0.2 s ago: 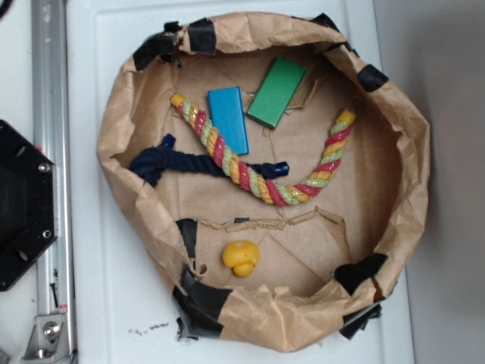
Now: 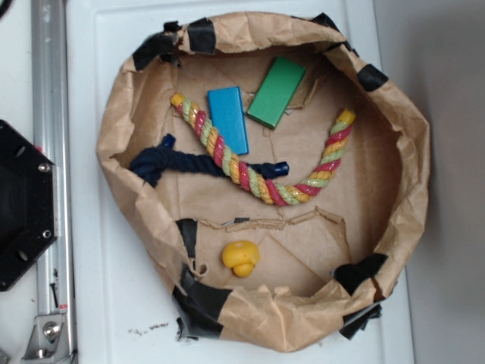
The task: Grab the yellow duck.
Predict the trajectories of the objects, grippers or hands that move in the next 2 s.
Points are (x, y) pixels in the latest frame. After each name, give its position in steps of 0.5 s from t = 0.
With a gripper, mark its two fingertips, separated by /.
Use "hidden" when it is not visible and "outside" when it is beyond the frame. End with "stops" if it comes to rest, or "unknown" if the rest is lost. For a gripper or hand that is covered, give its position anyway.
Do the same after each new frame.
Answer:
black robot gripper: outside (178, 163)/(178, 99) (277, 178)/(284, 114) (253, 240)/(259, 187) (239, 277)/(244, 231)

